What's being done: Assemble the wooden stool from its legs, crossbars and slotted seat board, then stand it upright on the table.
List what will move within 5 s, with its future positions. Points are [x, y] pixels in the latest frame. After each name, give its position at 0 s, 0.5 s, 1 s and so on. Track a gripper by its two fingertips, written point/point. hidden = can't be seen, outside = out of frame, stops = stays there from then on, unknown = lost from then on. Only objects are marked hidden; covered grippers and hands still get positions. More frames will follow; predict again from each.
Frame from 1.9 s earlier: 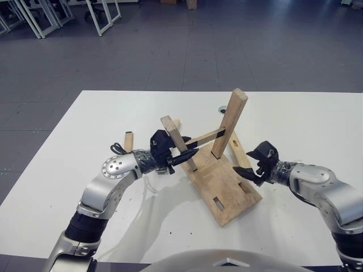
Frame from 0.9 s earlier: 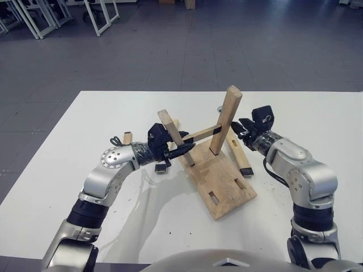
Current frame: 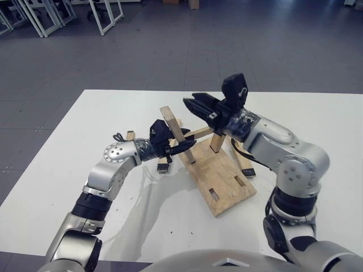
slotted wooden seat board: [216, 176] [216, 176] [217, 176] [219, 175] [218, 175] [219, 179] [221, 182] [221, 182] [219, 182] [219, 181] [221, 185]
wooden stool leg: [178, 135] [179, 135] [179, 135] [183, 133] [180, 130] [185, 131] [190, 131] [192, 130] [190, 130] [189, 130] [199, 130]
wooden stool leg: [226, 118] [227, 118] [228, 118] [231, 117] [229, 116] [239, 123] [246, 128] [249, 129] [247, 128] [246, 128] [255, 133]
wooden crossbar with black ends: [202, 132] [202, 132] [203, 132] [206, 130] [205, 129] [212, 133] [217, 135] [220, 136] [217, 135] [217, 135] [225, 137]
wooden stool leg: [238, 150] [238, 150] [238, 150] [240, 150] [240, 150] [240, 150] [241, 150] [242, 149] [243, 148] stops
left gripper: [197, 141]/[191, 130] [197, 141]/[191, 130] [198, 141]/[192, 130] [201, 139]/[195, 129] [197, 137]/[192, 127] [202, 140]/[199, 129] [206, 142]/[205, 130] [205, 149]/[202, 133] [181, 141]/[175, 120] [196, 73]/[178, 68] [215, 71]/[194, 70]
right gripper: [183, 99]/[192, 94] [182, 103]/[192, 99] [181, 107]/[191, 104] [222, 114]/[231, 109] [233, 119]/[240, 107] [227, 159]/[230, 147] [222, 188]/[223, 175] [218, 195]/[218, 179] [215, 193]/[216, 176] [210, 190]/[214, 174] [211, 191]/[214, 174]

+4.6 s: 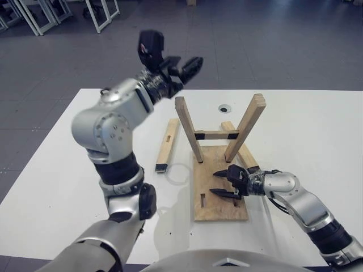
slotted wooden seat board: [219, 181] [221, 186] [225, 186] [232, 175] stops
wooden stool leg: [189, 130] [201, 130] [209, 129] [205, 124] [204, 125] stops
wooden stool leg: [246, 128] [257, 134] [266, 134] [260, 120] [257, 120] stops
wooden crossbar with black ends: [217, 135] [228, 138] [236, 137] [231, 128] [230, 128] stops
wooden crossbar with black ends: hidden hidden [128, 146] [128, 146] [128, 146] [127, 146] [129, 145] [134, 144] [136, 149] [175, 109] [215, 69]
wooden stool leg: [243, 148] [246, 147] [249, 146] [251, 143] [251, 143] [251, 143] [251, 143] [251, 143] [259, 164] stops
left gripper: [202, 58]/[181, 57] [219, 74]/[197, 73] [222, 66]/[201, 65] [173, 28]/[160, 30] [145, 105]/[131, 106] [132, 151]/[117, 151] [133, 150]/[123, 150] [137, 148]/[127, 148] [140, 154]/[130, 154] [176, 120]/[166, 117] [213, 85]/[202, 79]
right gripper: [209, 190]/[213, 173] [211, 191]/[215, 175] [215, 186]/[218, 171] [216, 164]/[218, 149] [222, 161]/[229, 147] [241, 156]/[252, 145] [262, 150]/[273, 142] [257, 159]/[267, 150] [260, 181]/[273, 176] [249, 115]/[263, 111] [237, 49]/[252, 45]

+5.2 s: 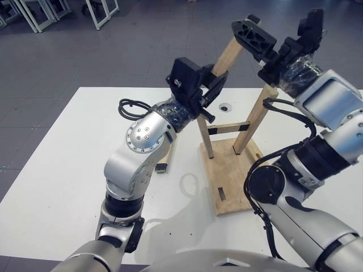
wooden crossbar with black ends: [231, 53] [236, 63] [255, 50] [280, 52] [272, 107] [267, 142] [280, 149] [293, 144] stops
wooden stool leg: [261, 164] [261, 164] [261, 164] [262, 164] [262, 164] [262, 165] [271, 167] [283, 164] stops
left gripper: [228, 71]/[216, 64] [232, 81]/[220, 73] [233, 86]/[216, 75] [218, 97]/[193, 85] [171, 106]/[144, 102] [144, 112]/[117, 113] [151, 117]/[124, 117] [154, 117]/[127, 118] [155, 120]/[129, 121] stops
right gripper: [233, 22]/[247, 19] [231, 34]/[247, 32] [252, 26]/[266, 23] [279, 29]/[292, 26] [268, 91]/[280, 90] [261, 131]/[272, 132] [276, 138]/[286, 138] [290, 131]/[300, 130] [307, 91]/[333, 93] [317, 48]/[345, 50] [294, 102]/[318, 103]

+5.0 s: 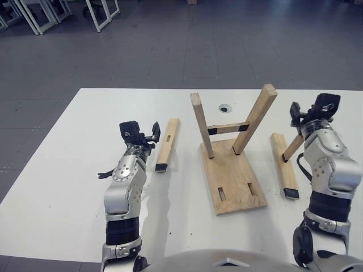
wooden crossbar with black ends: [293, 147] [292, 146] [292, 146] [328, 72] [347, 20] [295, 57] [243, 93] [218, 100] [233, 133] [240, 154] [240, 161]
wooden stool leg: [285, 165] [284, 165] [283, 166] [310, 88] [320, 34] [260, 76] [201, 118] [183, 128] [195, 146] [203, 161] [203, 167]
left gripper: [157, 121]/[131, 122] [157, 125]/[131, 126] [158, 125]/[133, 126] [161, 120]/[145, 121] [167, 119]/[159, 119] [186, 129]/[177, 127] [205, 140]/[196, 134] [203, 140]/[196, 135] [214, 163]/[205, 151] [219, 178]/[210, 164] [218, 183]/[209, 168]
right gripper: [294, 102]/[318, 103] [282, 166]/[317, 169] [269, 177]/[294, 173] [295, 108]/[317, 112] [308, 63]/[326, 70] [264, 109]/[278, 107] [220, 155]/[230, 144] [229, 159]/[232, 148] [248, 161]/[261, 153] [252, 166]/[268, 158] [251, 167]/[267, 159]

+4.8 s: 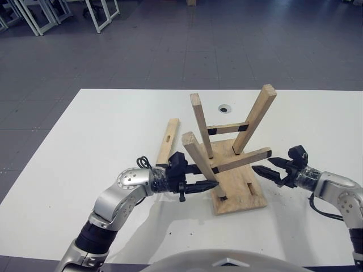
slotted wooden seat board: [231, 176] [231, 176] [233, 167] [229, 167] [228, 167] [226, 167] [221, 165] [215, 163] [206, 158] stops
wooden stool leg: [202, 126] [202, 126] [208, 117] [204, 117] [203, 117] [201, 117] [196, 115] [190, 113] [183, 108] stops
wooden stool leg: [255, 120] [255, 120] [259, 114] [255, 114] [254, 114] [251, 114] [246, 113] [241, 111] [232, 108] stops
wooden crossbar with black ends: [228, 129] [228, 129] [233, 121] [229, 121] [228, 121] [225, 121] [220, 120] [215, 118] [206, 113] stops
wooden crossbar with black ends: [242, 160] [238, 163] [241, 163] [244, 167] [244, 168] [242, 168] [239, 168] [231, 167] [211, 160] stops
wooden stool leg: [204, 166] [201, 168] [204, 165] [208, 165] [207, 165] [205, 165] [201, 165] [194, 163] [176, 155] stops
left gripper: [219, 183]/[210, 168] [216, 184]/[208, 169] [217, 180]/[209, 166] [217, 181]/[211, 167] [216, 181]/[210, 167] [212, 183]/[207, 167] [204, 187]/[200, 168] [193, 188]/[189, 166] [179, 171]/[169, 150] [191, 120]/[172, 105] [203, 83]/[176, 73]
right gripper: [251, 167]/[267, 159] [251, 167]/[267, 159] [252, 177]/[268, 165] [245, 181]/[268, 168] [243, 178]/[265, 166] [240, 176]/[262, 165] [236, 175]/[258, 164] [230, 172]/[252, 162] [219, 166]/[240, 160] [225, 173]/[245, 164] [230, 179]/[248, 167]

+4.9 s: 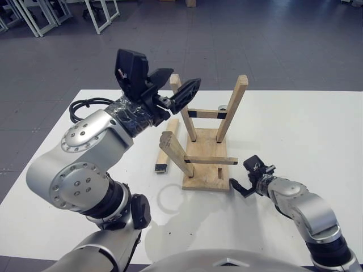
slotted wooden seat board: [206, 159] [205, 159] [204, 158] [201, 156] [198, 156] [195, 156] [196, 156] [187, 158] [189, 157] [192, 155] [192, 155]
wooden stool leg: [184, 108] [183, 108] [180, 109] [173, 108] [170, 107] [170, 107] [170, 107] [171, 103] stops
wooden stool leg: [233, 108] [232, 109] [229, 108] [221, 104] [218, 104] [217, 105] [217, 105] [217, 110] [218, 109] stops
wooden crossbar with black ends: [207, 114] [206, 114] [205, 114] [197, 112] [194, 111] [193, 112] [193, 112] [192, 112] [193, 111] stops
wooden crossbar with black ends: [211, 160] [208, 160] [208, 161] [207, 156] [204, 155] [199, 156] [199, 156] [176, 156] [181, 154] [189, 151] [189, 153]
wooden stool leg: [176, 155] [174, 155] [174, 155] [174, 153] [170, 153] [164, 152] [164, 152] [143, 144] [148, 142] [154, 140] [154, 142]
wooden stool leg: [167, 145] [167, 145] [167, 145] [166, 145] [166, 145] [166, 145] [165, 145] [133, 97] [150, 37] [195, 47] [203, 52]
left gripper: [201, 79]/[174, 69] [211, 98]/[186, 88] [216, 112]/[192, 100] outside outside [172, 169]/[157, 163] [168, 163]/[157, 160] [135, 118]/[124, 119] [143, 70]/[132, 70] [174, 85]/[162, 80] [176, 94]/[165, 87]
right gripper: [230, 179]/[249, 167] [228, 178]/[246, 166] [228, 179]/[246, 167] [227, 178]/[245, 166] [224, 177]/[243, 164] [220, 177]/[239, 163] [221, 178]/[239, 164] [216, 147]/[231, 136] [218, 91]/[227, 92] [197, 62]/[201, 72] [201, 46]/[208, 63]

